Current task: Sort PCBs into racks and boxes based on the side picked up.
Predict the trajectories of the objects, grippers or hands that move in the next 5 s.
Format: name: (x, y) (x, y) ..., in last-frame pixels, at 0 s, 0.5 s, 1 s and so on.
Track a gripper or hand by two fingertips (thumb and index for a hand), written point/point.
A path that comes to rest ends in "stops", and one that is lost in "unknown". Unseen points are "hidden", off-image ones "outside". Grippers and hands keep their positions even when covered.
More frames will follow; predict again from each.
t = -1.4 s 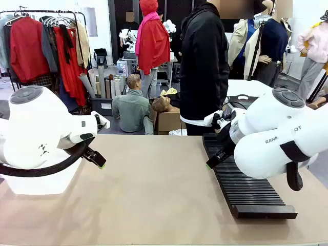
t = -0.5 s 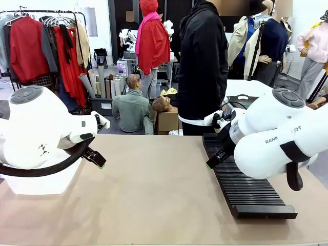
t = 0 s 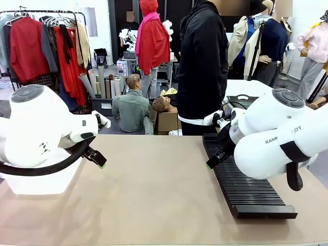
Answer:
black tray: (246, 100) (246, 100) (246, 100) (246, 100) (246, 100) (246, 100) (242, 97) (228, 99) (201, 107) (182, 113) (177, 116)
large green circuit board: hidden hidden hidden hidden hidden hidden (237, 100) (216, 103) (181, 109) (158, 113) (154, 116)
small green circuit board: hidden hidden hidden hidden hidden hidden (242, 94) (230, 97) (207, 106) (191, 113) (186, 117)
hand on the left: outside outside outside outside outside (264, 106)/(261, 112) (244, 103)/(239, 107) (212, 104)/(207, 108) (168, 109)/(166, 113) (156, 108)/(144, 113) (163, 111)/(141, 115)
hand on the right: outside outside outside outside outside (235, 86)/(240, 86) (240, 86)/(246, 86) (241, 89)/(240, 93) (229, 99)/(226, 104) (218, 107)/(214, 113) (215, 111)/(211, 118)
robot's left gripper: (102, 166)/(85, 155) (104, 148)/(88, 138) (101, 139)/(85, 131) (101, 139)/(85, 130) (94, 129)/(80, 123) (57, 116)/(49, 114) (40, 108)/(33, 111) (30, 102)/(25, 107) stops
robot's right gripper: (224, 155)/(208, 166) (214, 160)/(196, 171) (204, 166)/(185, 177) (206, 165)/(188, 175) (223, 135)/(205, 144) (260, 119)/(245, 120) (293, 114)/(283, 107) (307, 111)/(298, 103) stops

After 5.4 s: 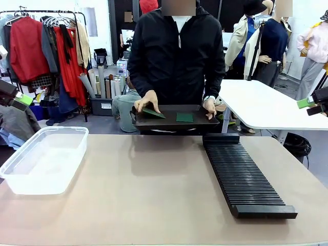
black tray: (175, 117) (171, 118) (169, 119) (168, 119) (167, 119) (165, 121) (164, 123) (165, 124) (166, 123) stops
large green circuit board: (153, 113) (154, 110) (158, 107) (162, 110) (165, 115) (165, 118) (163, 118) (162, 119) (163, 121) (165, 122) (166, 125)
small green circuit board: (184, 117) (180, 118) (179, 119) (178, 119) (177, 120) (176, 121) (175, 122) (175, 123) (177, 123) stops
hand on the left: (159, 112)/(139, 111) (155, 108)/(144, 109) (158, 102)/(147, 107) (162, 105)/(153, 108) (166, 110)/(158, 112) (165, 113)/(158, 114) (163, 113)/(156, 114) (161, 114)/(155, 115) (163, 115)/(157, 116) (165, 116)/(158, 117) (166, 118)/(159, 119)
hand on the right: (213, 112)/(210, 118) (209, 114)/(206, 120) (207, 113)/(204, 120) (206, 114)/(203, 121) (204, 115)/(201, 122) (203, 116)/(200, 123) (202, 116)/(199, 123) (202, 117)/(199, 124) (205, 117)/(202, 124) stops
robot's right gripper: (308, 113)/(299, 105) (308, 113)/(299, 105) (308, 113)/(299, 105) (308, 113)/(299, 105) (308, 113)/(299, 105) (307, 115)/(297, 107) (290, 128)/(282, 119) (275, 140)/(268, 127) (261, 140)/(255, 125) (250, 136)/(248, 119) (234, 134)/(234, 117)

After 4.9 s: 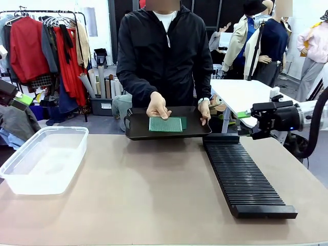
large green circuit board: (166, 125) (168, 126) (170, 127) (170, 127) (171, 128) stops
hand on the left: (166, 118)/(159, 119) (168, 119)/(161, 120) (170, 120)/(163, 121) (170, 121)/(164, 122) stops
robot's right gripper: (238, 133)/(237, 116) (222, 135)/(222, 119) (213, 133)/(212, 117) (205, 134)/(204, 118) (193, 137)/(191, 121) (184, 135)/(183, 119) (179, 132)/(178, 115) (179, 132)/(178, 114) (179, 132)/(178, 113) (179, 132)/(178, 113) (181, 132)/(181, 114)

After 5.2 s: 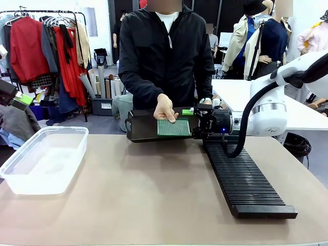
large green circuit board: (174, 128) (174, 127) (174, 124) (173, 128) (174, 127) (174, 127) (174, 127) (174, 127) (177, 123) (200, 106) (222, 101)
hand on the left: (173, 122)/(166, 122) (173, 121)/(166, 121) (174, 118)/(167, 119) (172, 122)/(166, 123) (173, 122)/(166, 123) (171, 118)/(165, 122) (150, 119)/(146, 125) (124, 122)/(122, 129) (122, 119)/(121, 127) (124, 117)/(123, 125) (122, 116)/(122, 124)
robot's right gripper: (182, 131)/(183, 113) (179, 126)/(179, 115) (180, 122)/(180, 120) (178, 125)/(178, 124) (179, 124)/(179, 124) (179, 124)/(179, 124) (179, 124)/(179, 124) (179, 124)/(179, 124) (182, 120)/(182, 120) (205, 103)/(205, 102) (225, 99)/(226, 98)

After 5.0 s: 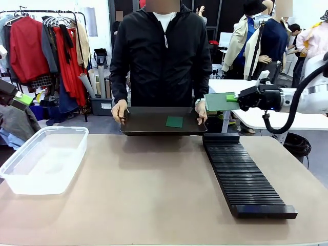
black tray: (163, 121) (156, 125) (156, 125) (157, 124) (158, 124) stops
large green circuit board: (222, 101) (243, 105) (250, 111) (252, 119) (254, 127) (256, 136) (255, 137) (251, 143) (251, 153) (249, 160) (247, 165)
small green circuit board: (174, 121) (169, 126) (168, 125) (169, 125) (169, 125) stops
hand on the left: (122, 116)/(122, 124) (116, 121)/(116, 128) (116, 121)/(116, 128) (116, 121)/(117, 128) (117, 121)/(117, 128) stops
hand on the right: (202, 117)/(199, 124) (196, 121)/(193, 129) (195, 120)/(193, 128) (196, 120)/(193, 127) (196, 120)/(194, 127) stops
robot's right gripper: (225, 99)/(226, 98) (247, 102)/(247, 101) (256, 108)/(257, 108) (259, 121)/(260, 121) (262, 131)/(262, 131) (262, 133)/(263, 133) (261, 134)/(261, 134) (256, 139)/(257, 139) (257, 150)/(257, 150) (256, 157)/(256, 157) (253, 161)/(253, 162)

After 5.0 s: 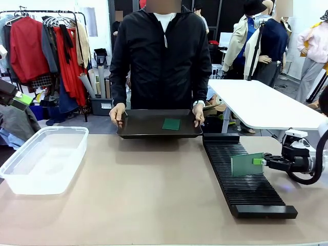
large green circuit board: (247, 165) (243, 168) (244, 169) (244, 170) stops
hand on the right: (198, 119)/(196, 127) (199, 119)/(196, 127) (199, 120)/(196, 127) (199, 120)/(196, 127) (199, 120)/(196, 127) (199, 120)/(196, 127) (190, 117)/(194, 122) (181, 113)/(191, 116) (173, 114)/(187, 117) (171, 118)/(184, 121) (172, 117)/(183, 118)
robot's right gripper: (253, 161)/(253, 162) (249, 164)/(250, 164) (250, 166)/(250, 166) (251, 167)/(251, 168) (251, 167)/(251, 168) (251, 167)/(251, 168) (251, 167)/(252, 168) (252, 167)/(254, 170) (251, 164)/(258, 172) (251, 161)/(263, 171) (249, 154)/(260, 162)

